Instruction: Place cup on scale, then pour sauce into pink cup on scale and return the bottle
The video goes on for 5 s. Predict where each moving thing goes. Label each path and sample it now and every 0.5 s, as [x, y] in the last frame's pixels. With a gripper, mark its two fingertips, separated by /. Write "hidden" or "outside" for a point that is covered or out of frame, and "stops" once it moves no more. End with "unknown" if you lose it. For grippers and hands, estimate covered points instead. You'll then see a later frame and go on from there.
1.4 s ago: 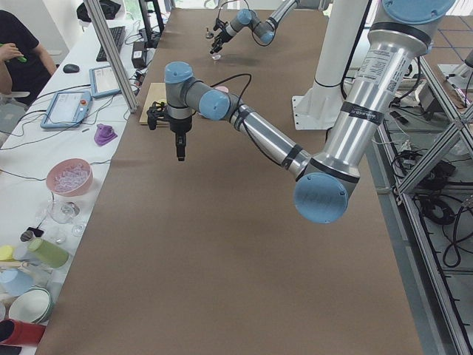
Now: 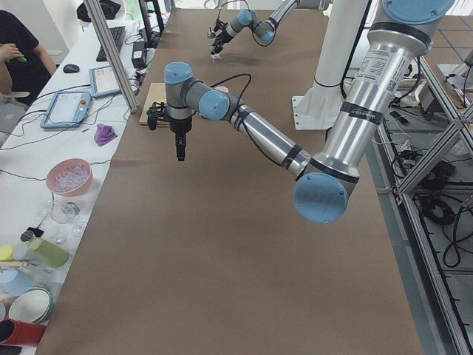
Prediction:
robot's left gripper: [181, 160]/[182, 143] [182, 161]/[182, 144] [182, 160]/[182, 143] [182, 160]/[182, 143] [184, 160]/[184, 143] [184, 158]/[185, 141] [180, 154]/[182, 136] [163, 180]/[171, 161] [178, 248]/[184, 222] [196, 268]/[198, 239] [194, 272]/[196, 243]
robot's right gripper: [212, 53]/[213, 46] [214, 53]/[214, 44] [218, 50]/[219, 41] [225, 46]/[225, 38] [233, 35]/[234, 29] [234, 13]/[236, 9] [236, 8]/[237, 3] [237, 4]/outside [242, 2]/outside outside [247, 1]/outside

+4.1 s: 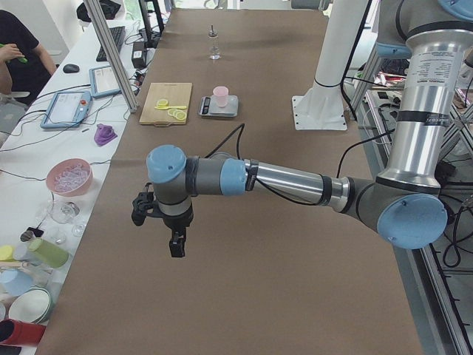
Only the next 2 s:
robot's left gripper: [181, 254]/[186, 226] [197, 270]/[199, 240] [193, 272]/[195, 243] stops

